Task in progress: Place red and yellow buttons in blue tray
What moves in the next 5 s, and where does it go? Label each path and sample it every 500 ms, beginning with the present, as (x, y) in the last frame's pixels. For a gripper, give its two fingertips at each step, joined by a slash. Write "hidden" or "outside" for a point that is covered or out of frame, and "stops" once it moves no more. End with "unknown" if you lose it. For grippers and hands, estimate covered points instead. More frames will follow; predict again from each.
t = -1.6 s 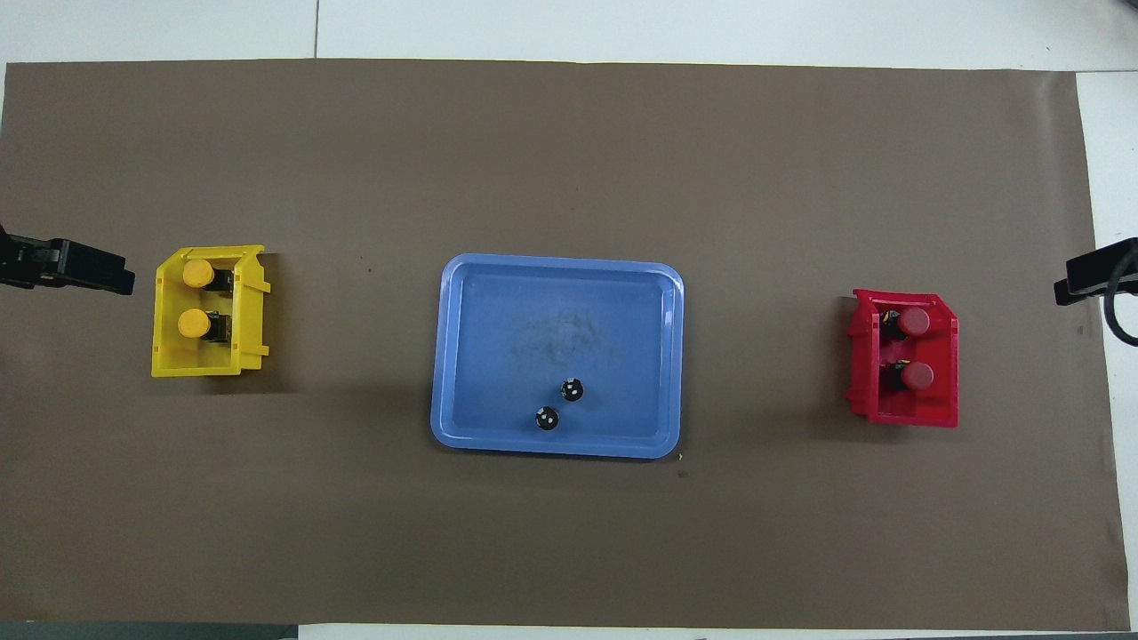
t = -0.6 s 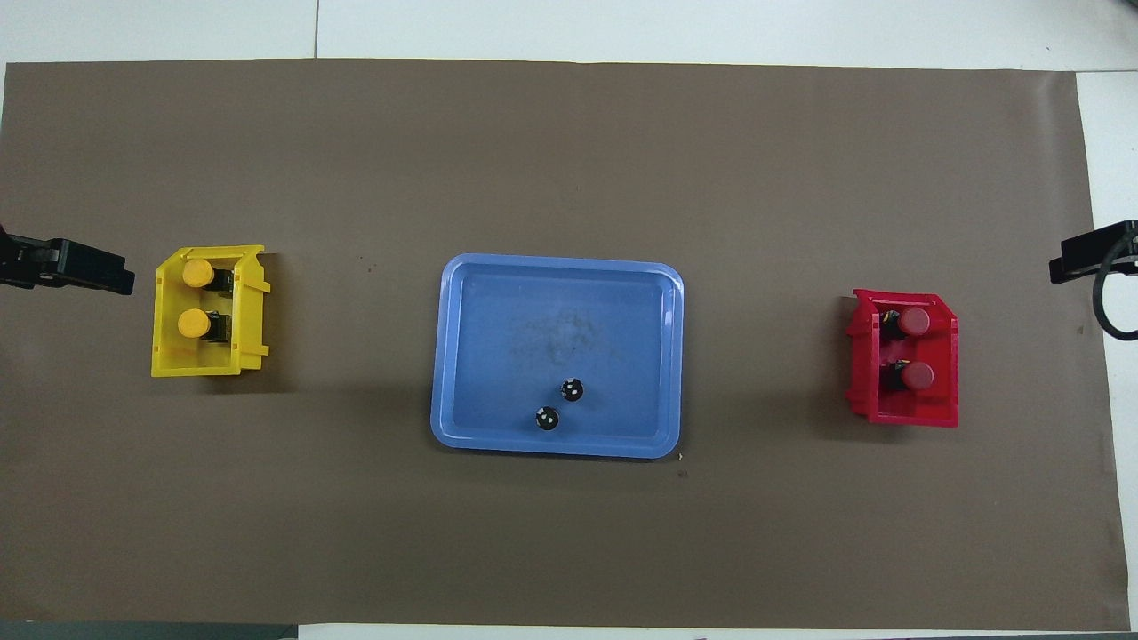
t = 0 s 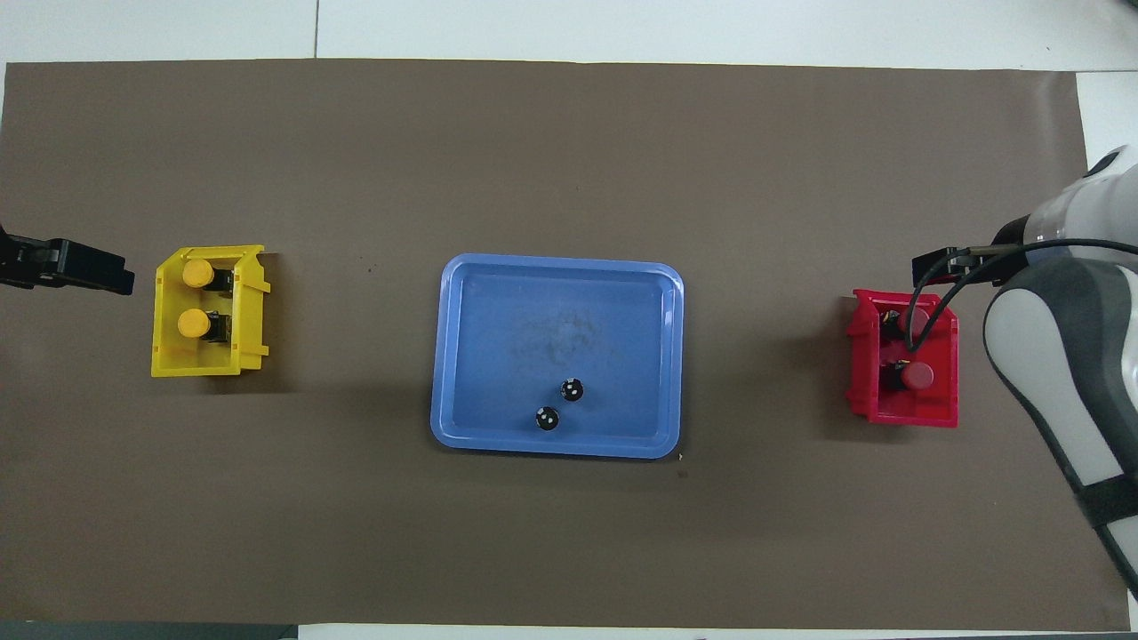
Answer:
red push button: (907, 322) (907, 322) (907, 322) (907, 322) (907, 322) (876, 303) (771, 273) (704, 254) hidden hidden (574, 313)
yellow push button: (206, 276) (206, 276) (206, 276) (206, 276) (206, 276) (206, 276) (206, 276) (206, 276) (206, 276) (205, 269) (208, 230)
robot's left gripper: (120, 281)/(28, 277) (120, 281)/(28, 277) (120, 281)/(28, 277) (145, 285)/(53, 277) (159, 261)/(72, 257) (219, 246)/(163, 243) (213, 242)/(168, 241) (214, 255)/(171, 256) (221, 266)/(178, 267) (214, 262)/(184, 262) (197, 207)/(163, 209)
robot's right gripper: (993, 277)/(918, 278) (952, 317)/(898, 317) (945, 321)/(897, 321) (940, 322)/(895, 322) (929, 323)/(899, 323) (965, 288)/(932, 288) (833, 233)/(798, 231) (664, 269)/(632, 263) (595, 311)/(566, 306) (597, 316)/(562, 311) (683, 253)/(629, 243)

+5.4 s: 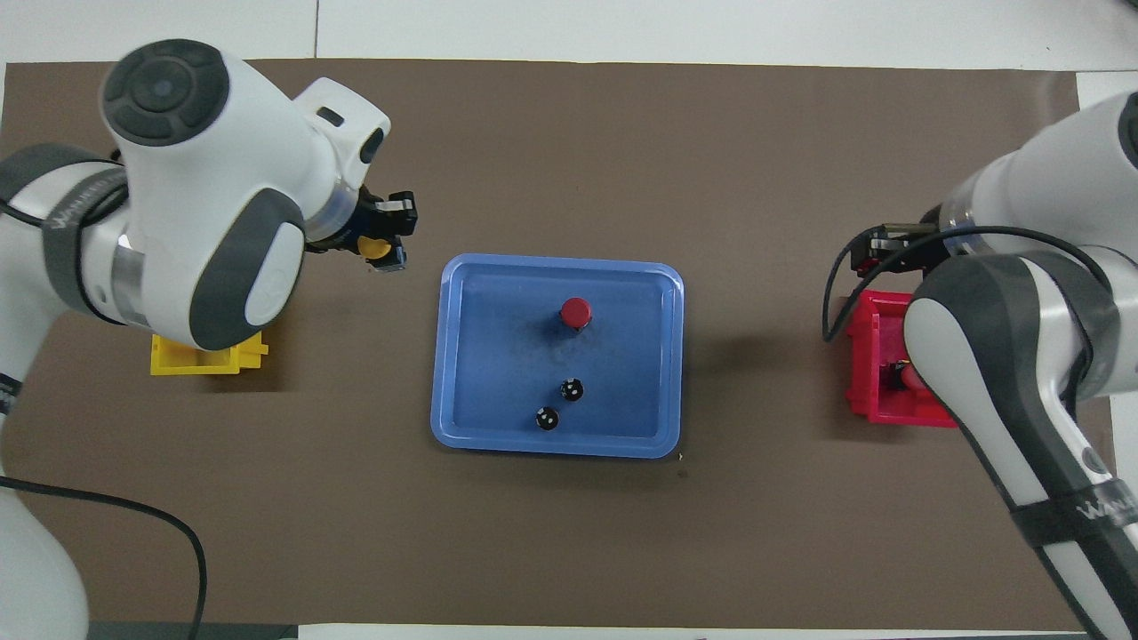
red push button: (910, 375) (910, 375) (910, 375) (910, 375) (910, 375) (914, 362) (794, 281) (649, 283) hidden (629, 308) (629, 308)
yellow push button: (381, 251) (484, 300) (496, 311) hidden (525, 315) stops
robot's left gripper: (389, 234)/(356, 241) (495, 285)/(464, 293) (503, 294)/(473, 303) (538, 307)/(510, 314) (536, 298)/(498, 309) (501, 277)/(433, 295) (272, 247)/(196, 250) (184, 277)/(125, 279) (199, 301)/(147, 303) (212, 316)/(161, 317) (209, 315)/(180, 318)
robot's right gripper: (923, 271)/(862, 268) (969, 339)/(920, 337) (951, 362)/(904, 361) (938, 368)/(894, 367) (931, 375)/(892, 374) (931, 362)/(900, 362) (813, 279)/(779, 276) (647, 293)/(618, 287) (643, 311)/(616, 305) (675, 302)/(614, 292) (807, 244)/(732, 223)

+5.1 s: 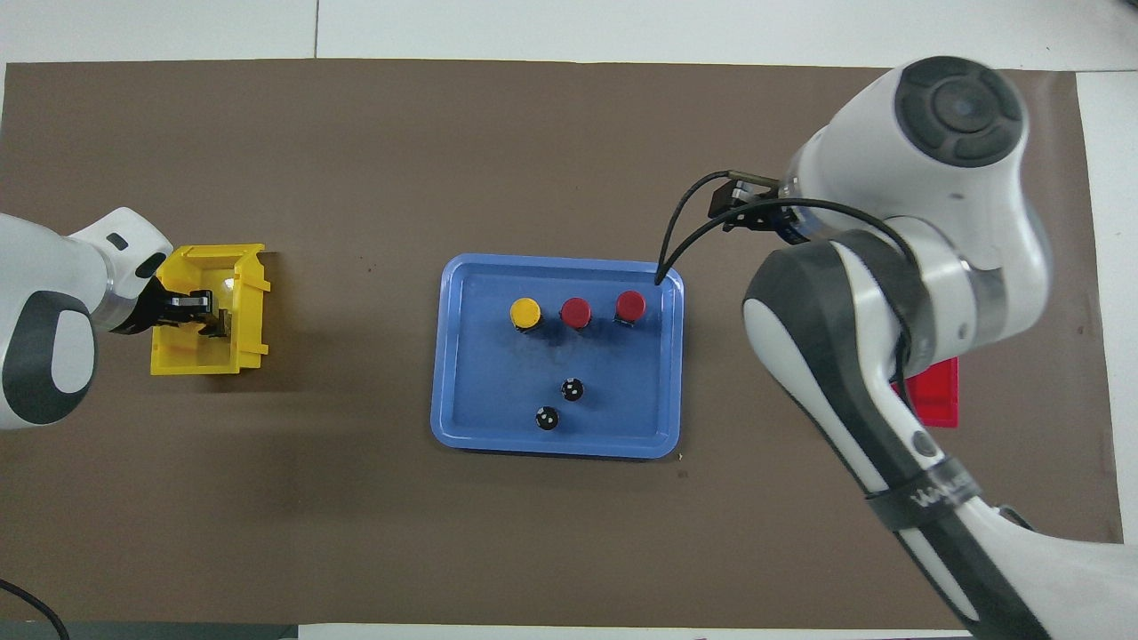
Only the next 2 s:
yellow push button: (203, 324) (298, 265) (418, 293) (481, 306) (485, 302)
robot's left gripper: (206, 312)/(176, 315) (309, 252)/(274, 259) (479, 294)/(450, 299) (494, 295)/(458, 302) (424, 269)/(338, 273)
robot's right gripper: (830, 241)/(752, 220) (1012, 253)/(918, 237) outside/(1102, 278) outside/(1112, 294) outside/(1092, 294)

